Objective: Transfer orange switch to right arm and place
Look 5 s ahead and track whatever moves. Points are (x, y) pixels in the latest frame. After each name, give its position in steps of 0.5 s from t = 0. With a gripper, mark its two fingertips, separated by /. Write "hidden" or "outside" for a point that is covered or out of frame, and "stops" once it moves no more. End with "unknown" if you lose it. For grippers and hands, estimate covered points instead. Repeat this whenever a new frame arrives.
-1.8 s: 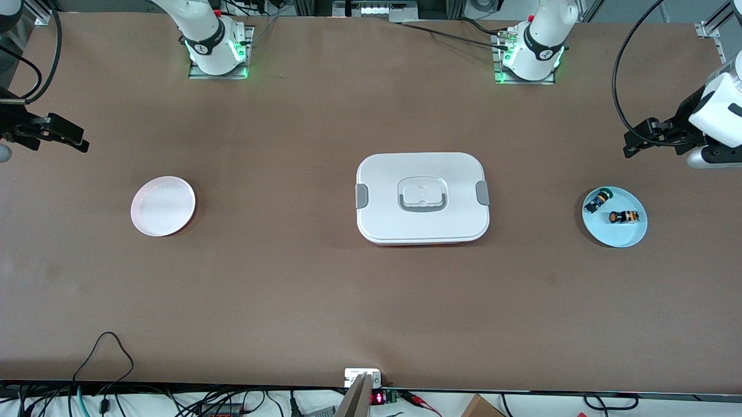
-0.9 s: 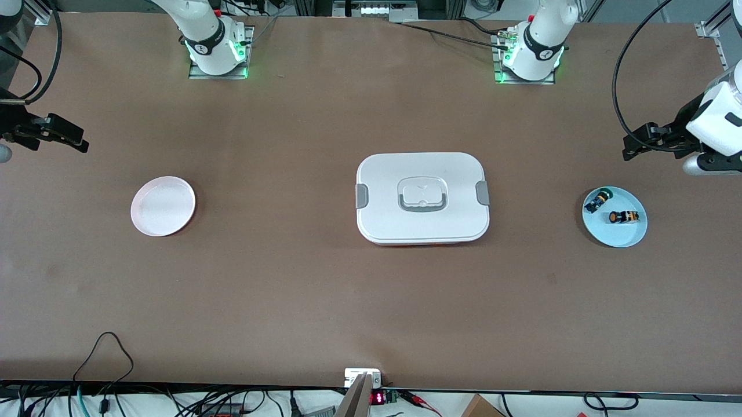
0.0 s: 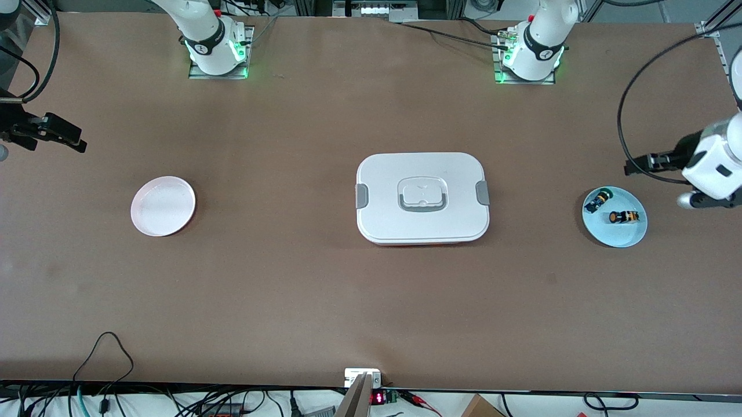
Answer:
orange and black switch: (624, 217) (624, 217) (624, 217) (624, 217) (624, 217) (621, 216) (623, 215) (626, 221) (618, 223) (569, 194) (479, 144)
robot's left gripper: (626, 171)/(668, 167) (631, 207)/(670, 202) (617, 213)/(651, 212) (613, 218)/(644, 218) (612, 218)/(642, 218) (608, 219)/(638, 220) (609, 218)/(635, 221) (617, 223)/(640, 226) (606, 223)/(628, 235) (559, 188)/(565, 218) (483, 110)/(474, 151)
robot's right gripper: (36, 146)/(81, 149) (35, 147)/(80, 149) (33, 147)/(79, 149) (33, 148)/(79, 150) (40, 153)/(84, 155) (36, 153)/(81, 156) (26, 153)/(72, 156) (24, 150)/(67, 152) (58, 143)/(94, 142) (115, 135)/(130, 123) (159, 127)/(152, 110)

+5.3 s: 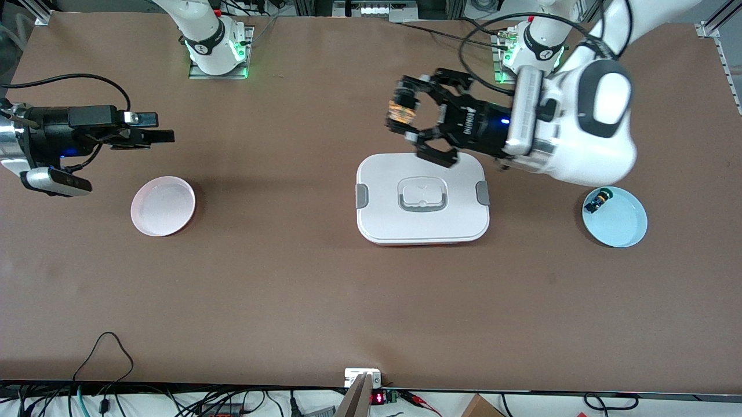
orange and black switch: (403, 107) (342, 118) (309, 135) (310, 140) stops
robot's left gripper: (401, 84)/(392, 124) (335, 98)/(329, 138) (303, 117)/(299, 155) (303, 119)/(300, 158) (304, 119)/(300, 158) (303, 122)/(300, 162) (303, 121)/(300, 162) (303, 121)/(300, 162) (303, 121)/(300, 162) (303, 121)/(300, 162) (321, 125)/(319, 180)
robot's right gripper: (174, 136)/(160, 121) (212, 134)/(194, 125) (249, 135)/(235, 130) (280, 140)/(269, 135) (297, 151)/(289, 138) (307, 151)/(300, 133) (308, 149)/(302, 133) (311, 148)/(306, 133) (316, 144)/(314, 137) stops

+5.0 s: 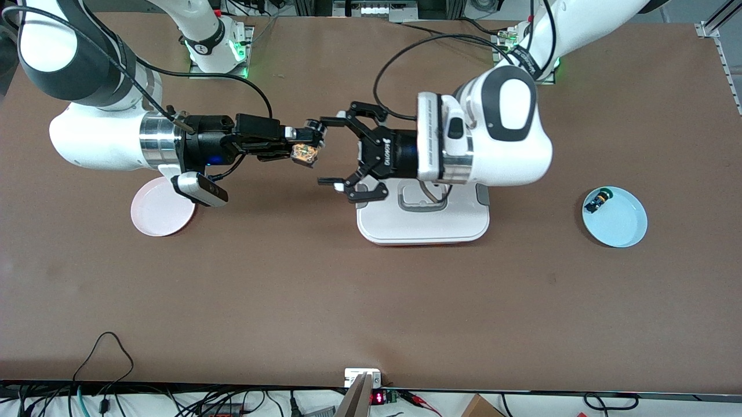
orange and black switch: (308, 144) (306, 143) (281, 140) (226, 143) (179, 154) (137, 170) (116, 185) (128, 199) (138, 201) (149, 202) (158, 203)
robot's left gripper: (319, 124)/(317, 179) (432, 168)/(434, 226) (564, 200)/(570, 249) (643, 217)/(656, 262) (700, 221)/(720, 257) (720, 205)/outside (705, 164)/outside (658, 127)/(708, 119) (643, 139)/(686, 127) (610, 143)/(651, 129) (605, 148)/(645, 132)
robot's right gripper: (316, 145)/(314, 138) (315, 144)/(313, 136) (287, 140)/(284, 132) (222, 142)/(219, 134) (191, 146)/(193, 138) (129, 161)/(135, 151) (107, 196)/(113, 185) (123, 205)/(127, 194) (140, 204)/(144, 193) (151, 205)/(154, 195) (152, 208)/(156, 198)

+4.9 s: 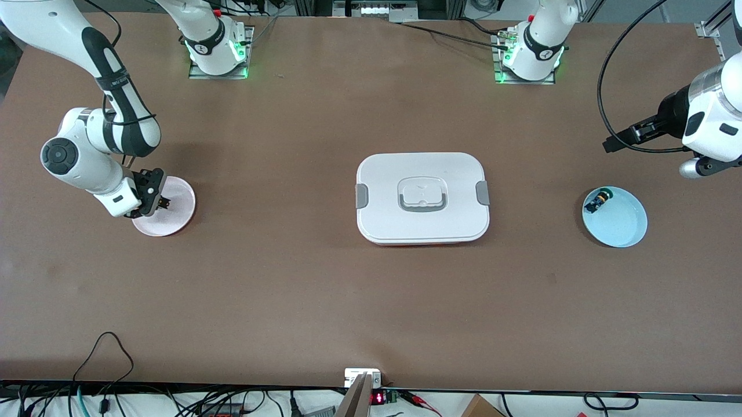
robot's right gripper: (151, 208)/(155, 198) (146, 216)/(155, 192) (117, 225)/(133, 196) (94, 229)/(116, 198) (70, 228)/(101, 199) (95, 206)/(128, 188) (125, 183)/(160, 176) (38, 163)/(87, 162) (11, 157)/(60, 161) (28, 144)/(74, 148) (21, 127)/(68, 130)

